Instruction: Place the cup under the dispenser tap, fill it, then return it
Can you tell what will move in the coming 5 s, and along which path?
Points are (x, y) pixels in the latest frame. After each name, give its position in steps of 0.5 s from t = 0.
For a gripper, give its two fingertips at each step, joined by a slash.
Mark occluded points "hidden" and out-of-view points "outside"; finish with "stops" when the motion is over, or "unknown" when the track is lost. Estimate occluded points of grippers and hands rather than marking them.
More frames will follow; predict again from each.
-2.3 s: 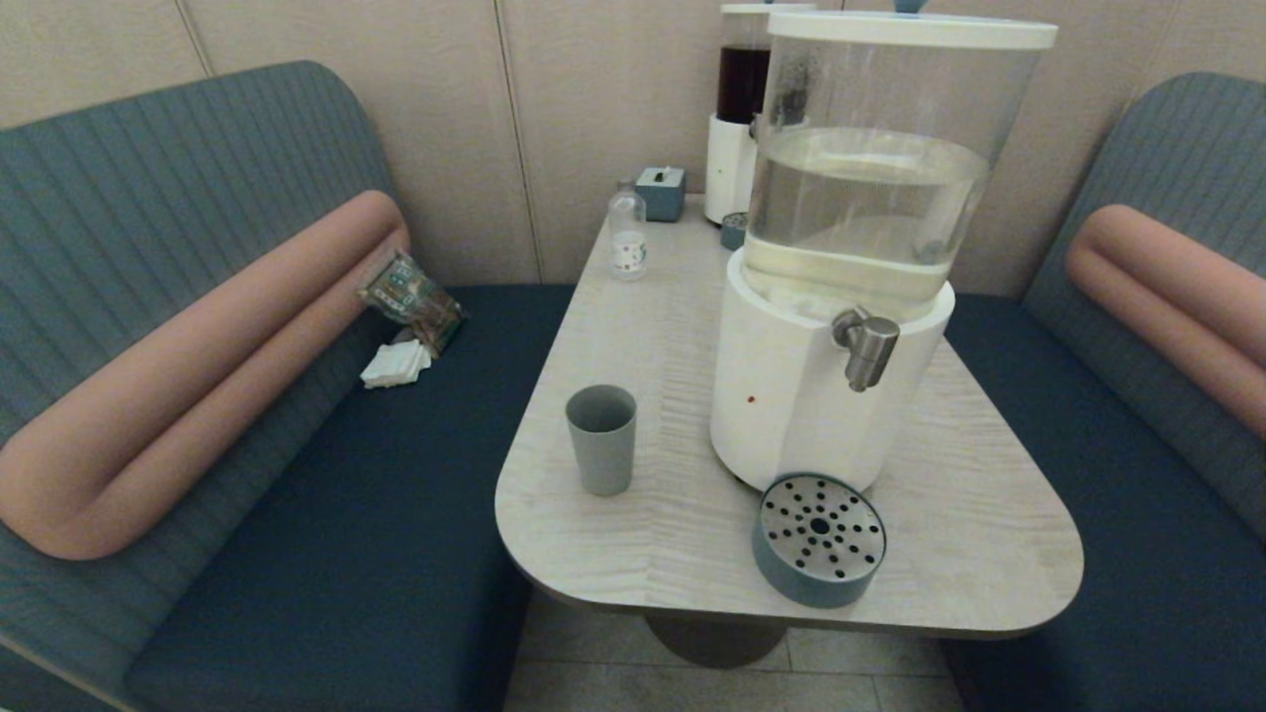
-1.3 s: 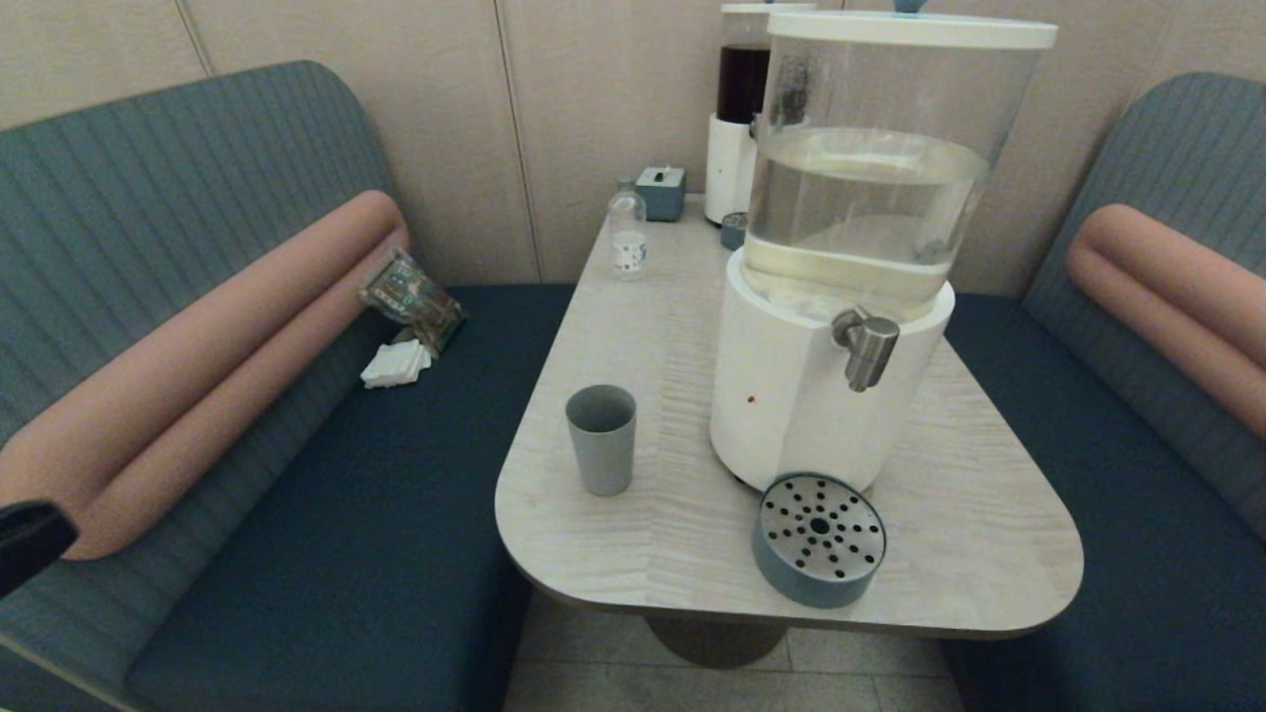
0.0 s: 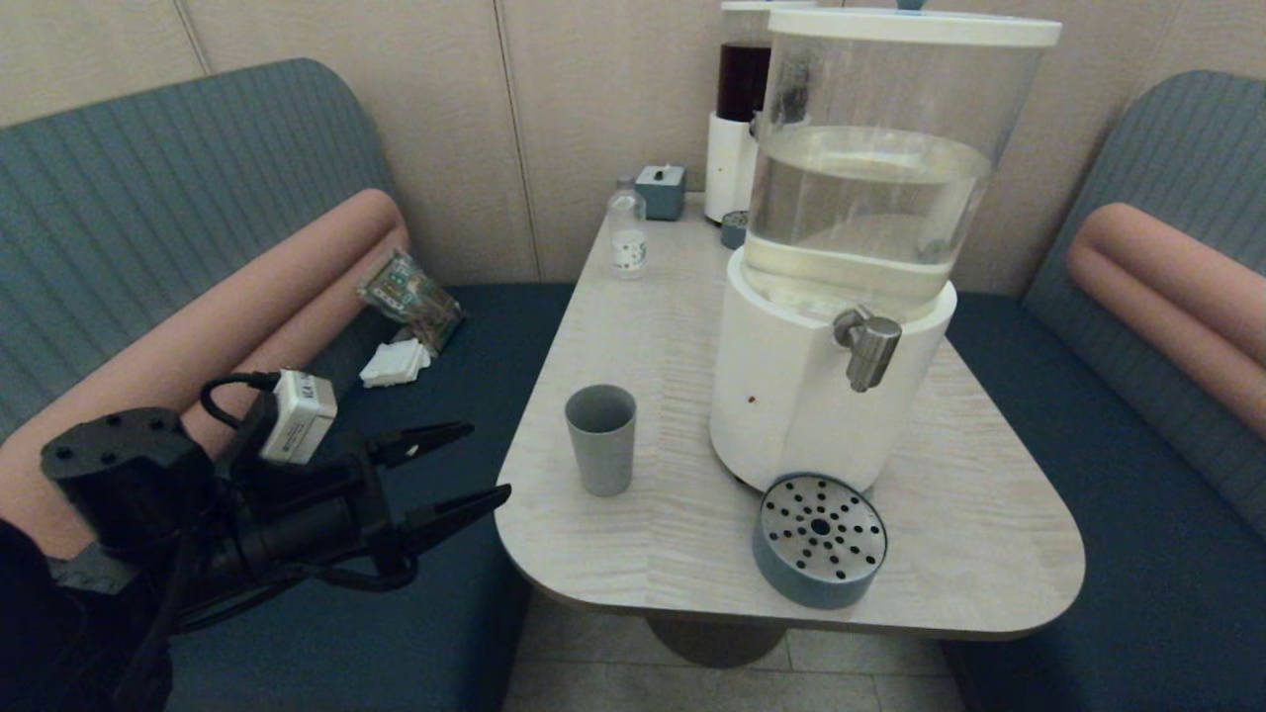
grey cup: (601, 439) (601, 439) (601, 439) (601, 439) (601, 438) (600, 430) (591, 417) (629, 412) (698, 414) (759, 430) (800, 466)
robot's left gripper: (470, 424)/(504, 483) (513, 421)/(541, 484) (539, 431)/(562, 497) (562, 427)/(585, 488) (595, 415)/(619, 475) (607, 405)/(631, 453) (610, 406)/(627, 442) (625, 391)/(646, 435) (731, 383)/(762, 432) (771, 418)/(802, 466) (812, 459)/(844, 509)

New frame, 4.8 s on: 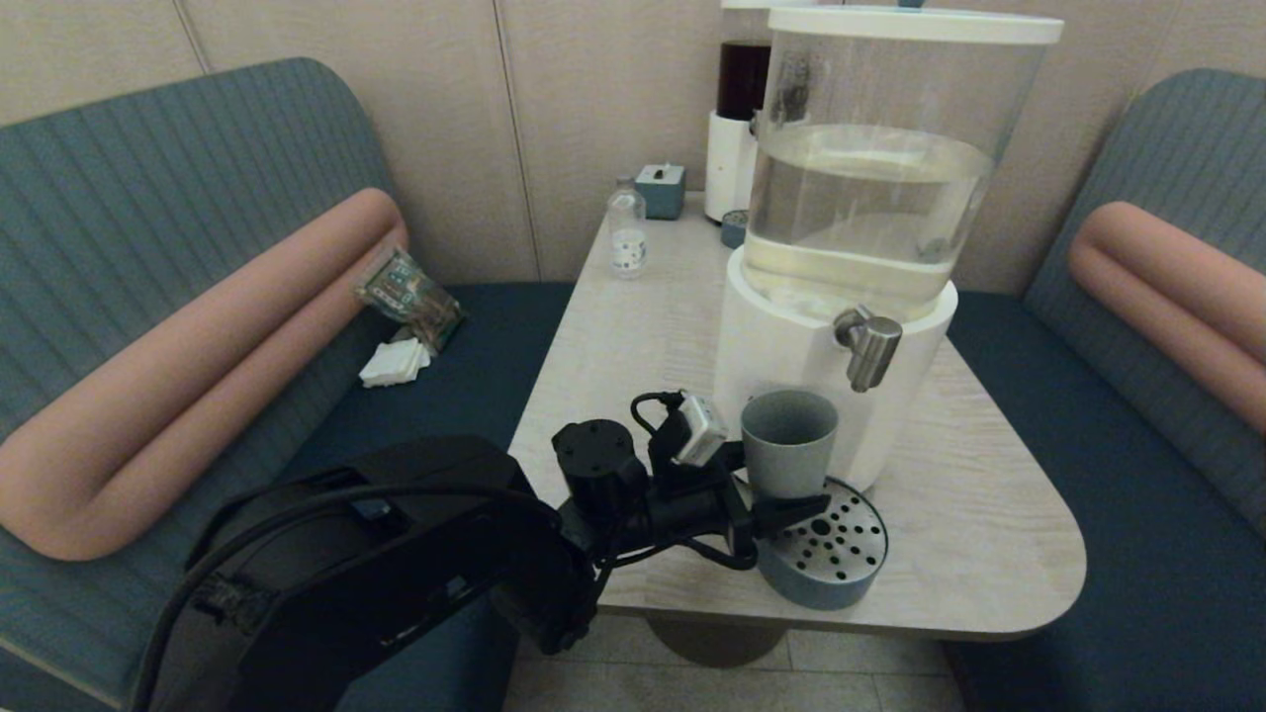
grey cup: (787, 457) (819, 479) (826, 483) (831, 486) stops
robot's left gripper: (794, 444)/(826, 492) (822, 470)/(854, 520) (825, 483)/(857, 534) (818, 478)/(862, 544) (812, 464)/(865, 541) (786, 462)/(844, 543) (753, 475)/(817, 563) (693, 501)/(743, 582) (454, 375)/(455, 376) (28, 356)/(30, 356) outside

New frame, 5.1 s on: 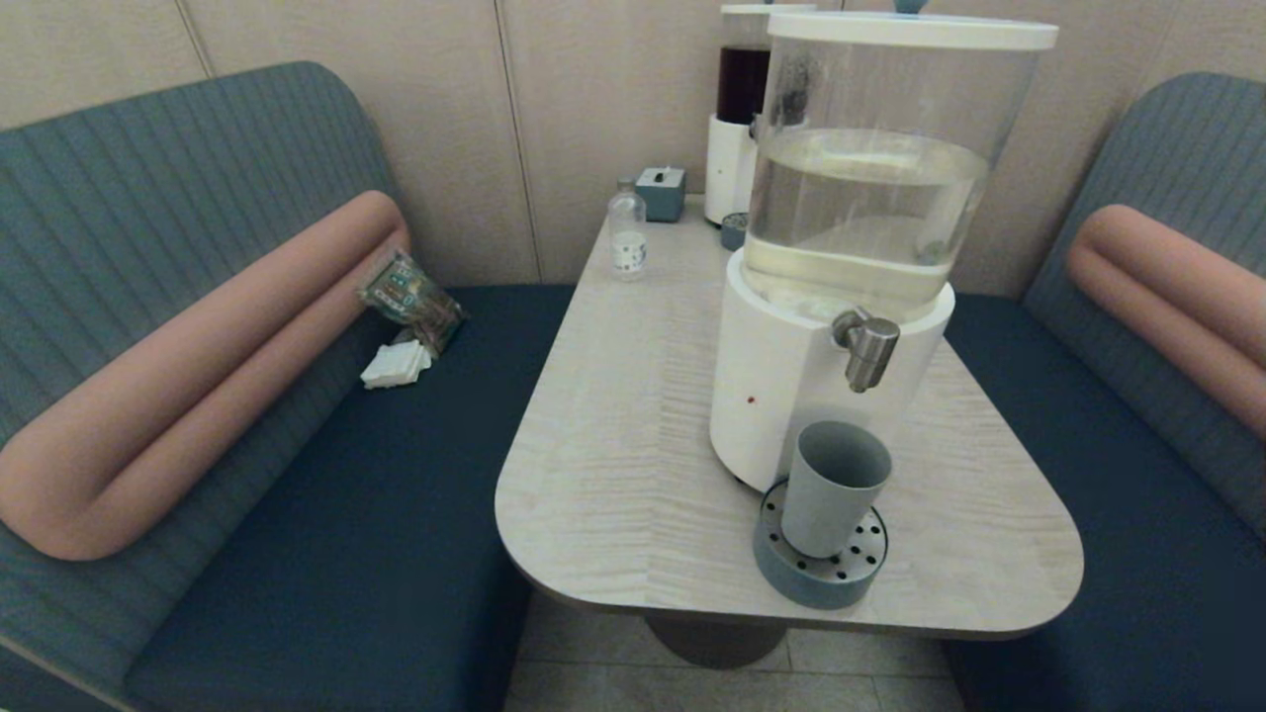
robot's right gripper: outside outside outside outside outside outside outside outside (1092, 249)/(1093, 251) (1001, 287)/(1002, 288) (936, 315)/(937, 315)

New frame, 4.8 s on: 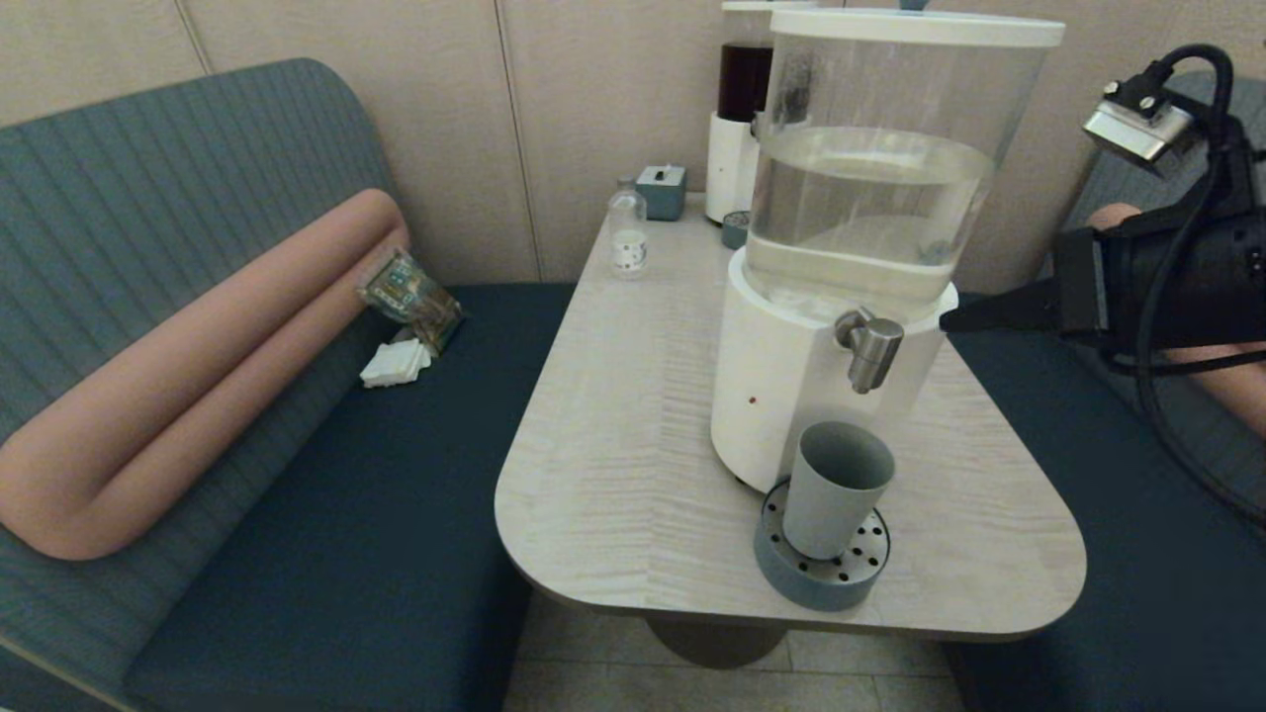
robot's right gripper: (949, 309)/(951, 310) (917, 308)/(919, 308) (886, 305)/(888, 305) (878, 305)/(880, 305) (871, 300)/(872, 300) (856, 302)/(858, 303) (841, 305)/(843, 305) (853, 284)/(855, 285) (954, 240)/(955, 240) outside outside

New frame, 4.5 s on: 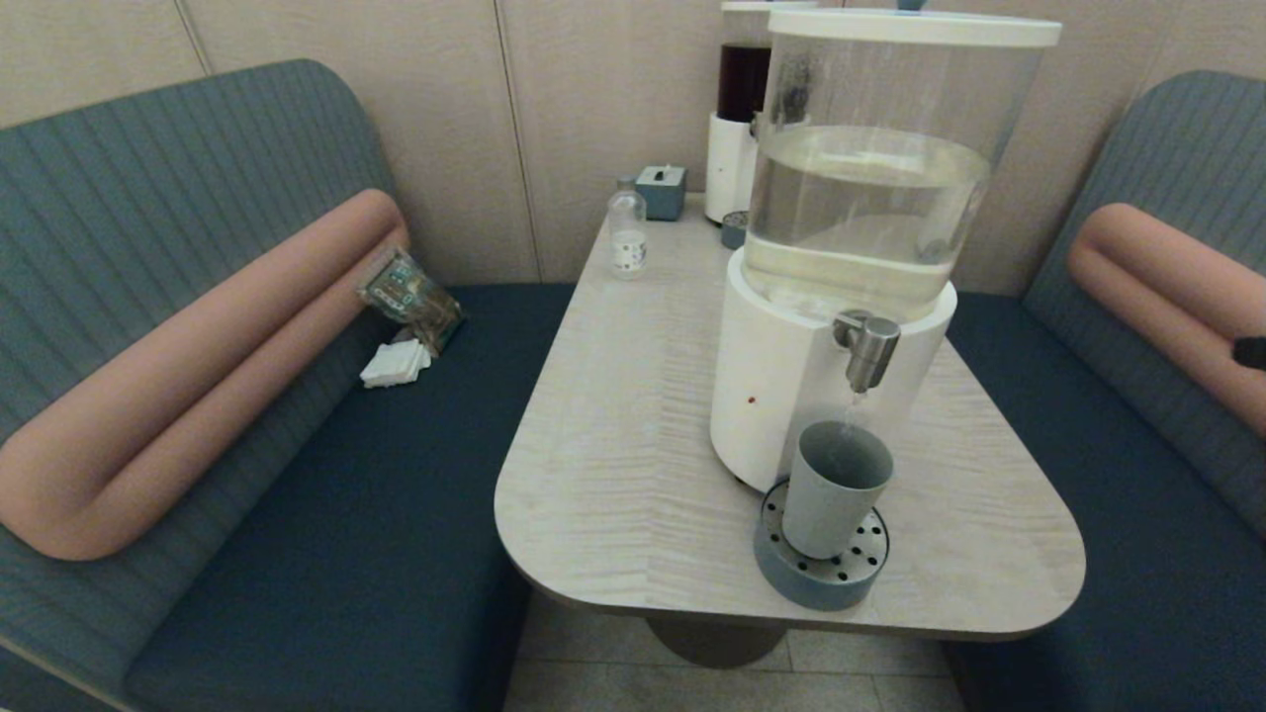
robot's left gripper: outside outside outside outside outside outside outside outside (418, 176)/(419, 176) (578, 297)/(579, 299) (757, 308)/(758, 310)
robot's right gripper: (1248, 334)/(1249, 335) outside outside outside outside outside stops

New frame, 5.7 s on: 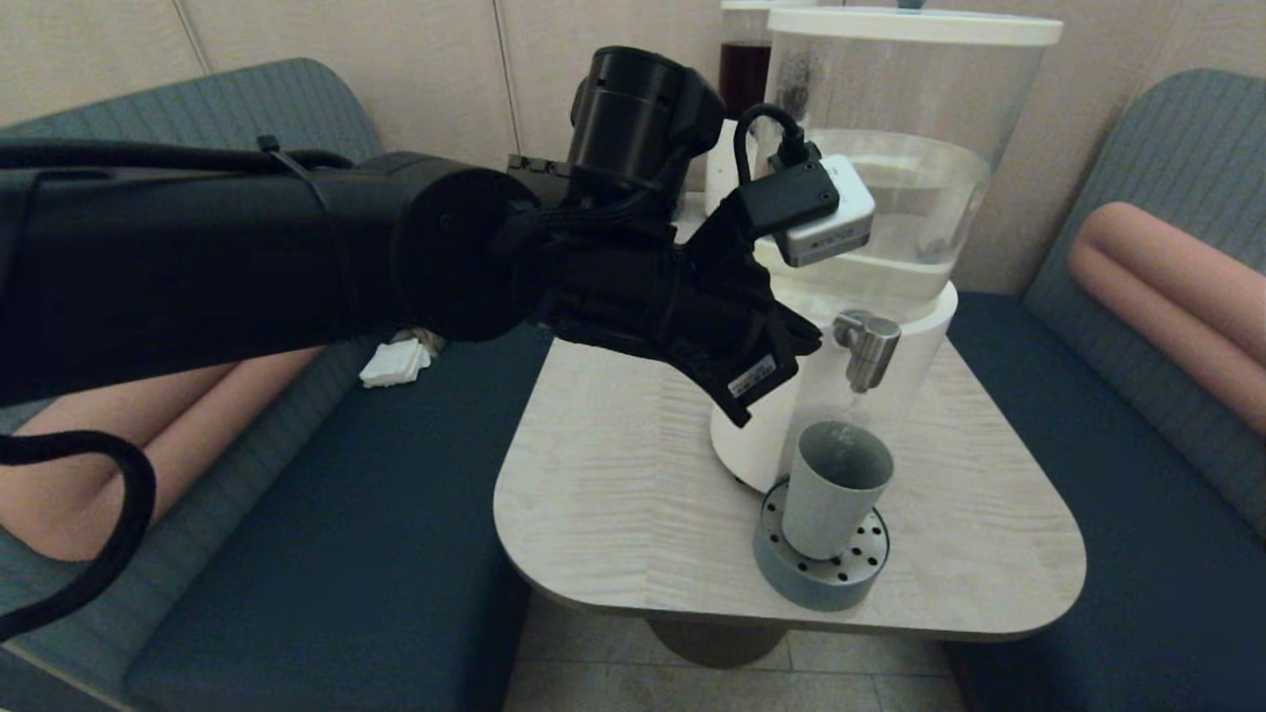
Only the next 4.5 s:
robot's left gripper: (821, 333)/(822, 335) (831, 324)/(832, 326) (830, 318)/(831, 321) (831, 313)/(832, 315) (839, 306)/(840, 308) (842, 308)/(842, 310) (817, 316)/(818, 318) (817, 316)/(818, 318) (837, 326)/(838, 328) (850, 327)/(851, 329)

